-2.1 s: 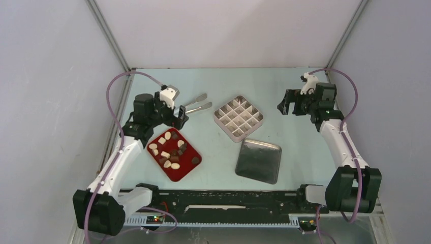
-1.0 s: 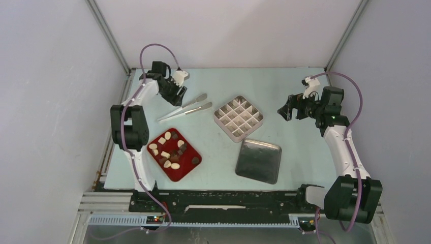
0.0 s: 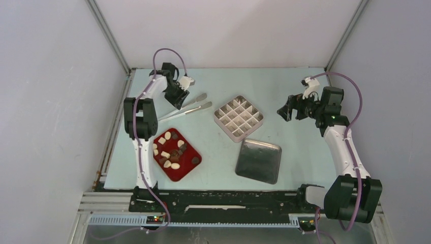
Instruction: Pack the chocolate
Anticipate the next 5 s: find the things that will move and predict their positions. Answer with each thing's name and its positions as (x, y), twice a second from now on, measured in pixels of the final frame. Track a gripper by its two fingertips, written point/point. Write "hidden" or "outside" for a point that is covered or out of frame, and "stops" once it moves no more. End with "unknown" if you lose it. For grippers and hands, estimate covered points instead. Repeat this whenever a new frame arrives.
metal tongs with white handle: (187, 110) (191, 116) (195, 122) (199, 128) (200, 131) (202, 135) (204, 138) (210, 138) (214, 136) (216, 136) (219, 133)
robot's left gripper: (176, 105)/(180, 109) (178, 111)/(178, 111) (184, 109)/(184, 109) (192, 129)/(192, 129) (194, 133)/(194, 133) (198, 137)/(198, 137) (197, 138)/(197, 138) (209, 124)/(215, 135) (225, 131)/(224, 138) (226, 134)/(224, 136) (227, 134)/(225, 134)
robot's right gripper: (278, 111)/(293, 106) (278, 112)/(292, 107) (247, 126)/(253, 109) (234, 143)/(233, 126) (236, 141)/(235, 127) (233, 141)/(232, 127) (229, 138)/(229, 138) (237, 130)/(237, 130) (241, 124)/(241, 124) (244, 125)/(244, 125) (246, 126)/(245, 122)

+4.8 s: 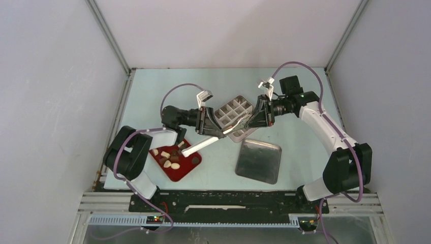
metal tongs with white handle: (217, 135) (224, 128) (236, 103) (220, 70) (193, 148) (199, 157) (203, 156) (203, 155) (203, 155) (203, 154) (203, 150)
robot's left gripper: (226, 135)/(225, 136) (229, 129)/(228, 128) (239, 105)/(239, 104) (224, 67)/(226, 67) (197, 149)/(197, 152) (204, 157)/(204, 162) (205, 148)/(205, 163) (192, 137)/(196, 152) (167, 118)/(181, 123) (170, 114)/(180, 120) (198, 137)/(200, 154)
robot's right gripper: (245, 126)/(244, 125) (256, 119)/(258, 112) (261, 114)/(266, 107) (268, 108)/(275, 101) (260, 115)/(266, 104) (255, 138)/(260, 128) (249, 145)/(251, 133) (236, 153)/(236, 143) (226, 147)/(225, 139) (224, 149)/(224, 149) (223, 145)/(223, 145)

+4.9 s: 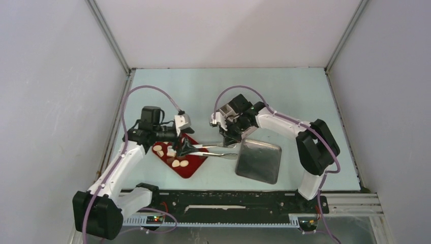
metal tongs with white handle: (203, 150) (203, 149) (203, 148) (203, 148) (198, 148) (183, 148) (166, 148) (155, 151) (153, 149) (153, 148) (154, 144)
robot's left gripper: (195, 133)/(198, 149) (205, 143)/(206, 158) (205, 145)/(206, 157) (205, 147)/(205, 152) (201, 150)/(201, 154) (185, 146)/(187, 150) (164, 149)/(169, 153) (151, 151)/(157, 155) (150, 149)/(156, 152) stops
robot's right gripper: (224, 146)/(224, 146) (222, 142)/(222, 142) (224, 142)/(224, 142) (224, 144)/(224, 144) (236, 131)/(236, 123) (246, 130)/(248, 120) stops

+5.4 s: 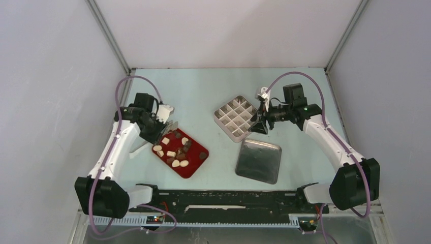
metal tongs with white handle: (154, 140) (181, 125) (193, 120) (198, 118) (198, 120) (190, 120) (164, 140) (154, 147) (152, 149) (152, 147) (168, 132)
oval white chocolate: (174, 126) (203, 114) (214, 109) (218, 108) (219, 113) stops
square white chocolate: (166, 141) (166, 141) (166, 141) (166, 141) (166, 141) (166, 141) hidden hidden (166, 141) (169, 139) (189, 124)
robot's left gripper: (153, 140)/(159, 143) (182, 126)/(186, 130) (197, 118)/(201, 121) (198, 120)/(202, 123) (196, 121)/(202, 126) (190, 119)/(193, 123) (156, 147)/(161, 153) (146, 147)/(153, 153) (146, 147)/(153, 152) (148, 150)/(153, 153) (166, 131)/(170, 135)
robot's right gripper: (248, 129)/(250, 120) (260, 131)/(264, 124) stops

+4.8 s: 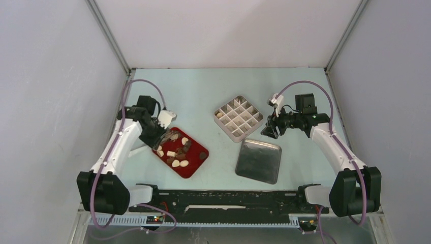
metal tongs with white handle: (153, 144) (186, 117) (204, 109) (207, 111) (203, 112) (185, 125) (155, 153) (150, 155) (150, 153) (151, 151) (156, 149)
square white chocolate: (173, 137) (207, 109) (223, 101) (226, 104) (226, 108) stops
robot's left gripper: (152, 145)/(157, 149) (185, 119)/(189, 123) (205, 110)/(208, 114) (207, 113)/(211, 116) (205, 112)/(209, 117) (187, 123)/(191, 128) (152, 153)/(156, 159) (144, 151)/(147, 159) (144, 148)/(146, 156) (146, 149)/(147, 157) (147, 148)/(148, 154)

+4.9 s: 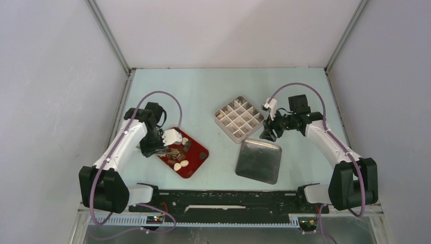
metal tongs with white handle: (156, 150) (160, 136) (192, 108) (213, 105) (213, 106) (213, 109) (212, 111) (205, 114) (186, 128) (175, 137) (165, 146)
rectangular white chocolate: (174, 154) (180, 134) (215, 98) (233, 95) (234, 96) (234, 100) (233, 104) stops
robot's left gripper: (147, 151)/(148, 156) (153, 137)/(155, 142) (192, 108)/(195, 112) (213, 106)/(216, 110) (213, 108)/(216, 111) (213, 111)/(216, 114) (211, 113)/(215, 117) (208, 115)/(211, 119) (172, 142)/(175, 147) (161, 146)/(165, 151) (161, 147)/(166, 152)

